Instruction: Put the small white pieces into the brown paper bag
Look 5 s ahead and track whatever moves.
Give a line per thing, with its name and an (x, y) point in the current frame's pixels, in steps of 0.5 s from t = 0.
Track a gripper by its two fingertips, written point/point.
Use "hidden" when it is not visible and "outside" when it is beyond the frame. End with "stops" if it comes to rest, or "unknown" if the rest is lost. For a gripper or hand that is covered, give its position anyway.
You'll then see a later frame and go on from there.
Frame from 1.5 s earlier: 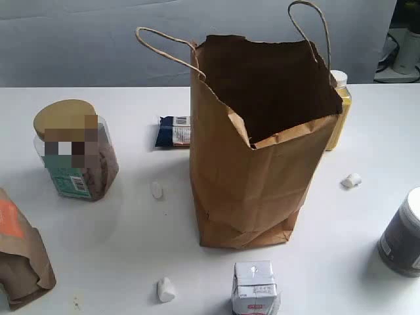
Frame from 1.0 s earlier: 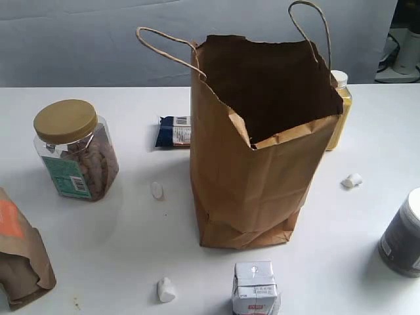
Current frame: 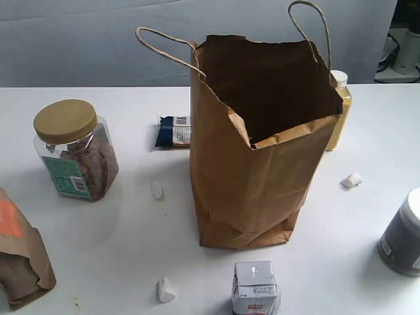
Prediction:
small white piece: (352, 180) (352, 180) (352, 180) (352, 181) (357, 177) (379, 152) hidden (367, 104) (325, 91) hidden hidden
robot's right gripper: outside (368, 158)/(391, 158) (338, 171)/(365, 171) (335, 176)/(362, 174) (346, 183)/(352, 183) (366, 155)/(370, 155) outside (381, 95)/(384, 95) (290, 67)/(293, 67) (252, 89)/(254, 88) (166, 130)/(166, 130)

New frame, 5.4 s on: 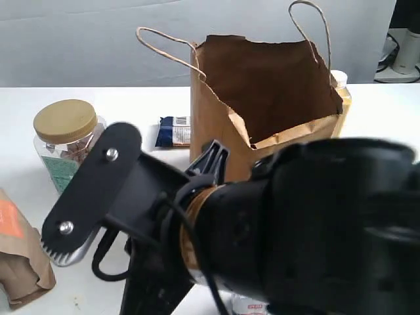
small white piece: hidden hidden hidden hidden (89, 283) (201, 129) (324, 14) (281, 59) hidden hidden hidden
robot's right gripper: (138, 232)/(138, 232) (123, 273)/(144, 245) (160, 280)/(182, 260) (161, 301)/(176, 287) (95, 301)/(97, 298) (207, 139)/(210, 137) (321, 28)/(323, 28) (274, 77)/(278, 76) (252, 90)/(283, 83) (297, 84)/(297, 84) (156, 239)/(156, 239)

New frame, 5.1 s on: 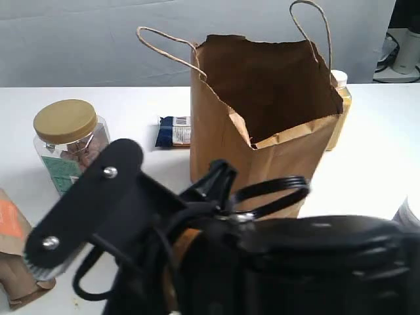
brown paper bag: (261, 139) (261, 139) (261, 139) (272, 136) (277, 134) stops
robot's right gripper: (133, 243)/(133, 243) (95, 210)/(95, 210) (120, 197)/(120, 197) (134, 189)/(154, 184) (140, 190)/(161, 186) (137, 191)/(157, 187) (135, 184)/(138, 183) (87, 189)/(90, 187) (146, 165)/(149, 163) (311, 41)/(315, 40) (311, 37)/(314, 37)

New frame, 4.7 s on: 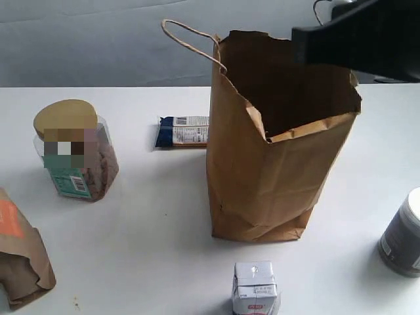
robot's right gripper: (341, 15)/(344, 15) (290, 61)/(292, 60) (255, 59)/(287, 56) (254, 66)/(304, 61) (298, 45)/(298, 45) (352, 104)/(352, 104) outside outside outside outside outside

